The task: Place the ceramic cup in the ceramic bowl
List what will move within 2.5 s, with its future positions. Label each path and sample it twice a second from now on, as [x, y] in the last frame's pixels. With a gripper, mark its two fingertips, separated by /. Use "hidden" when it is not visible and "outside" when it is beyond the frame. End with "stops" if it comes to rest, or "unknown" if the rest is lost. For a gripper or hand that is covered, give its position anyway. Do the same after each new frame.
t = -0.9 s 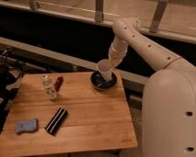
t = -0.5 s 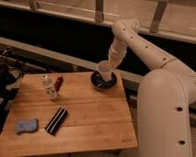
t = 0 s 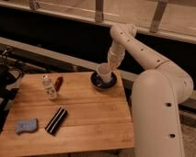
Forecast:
white cup: [105, 72] [103, 76] [102, 77] stops
robot's right gripper: [110, 70]/[111, 70] [108, 74]/[109, 74] [108, 76]/[109, 76] [107, 76]/[109, 76] [104, 76]/[111, 76] [101, 76]/[113, 76]

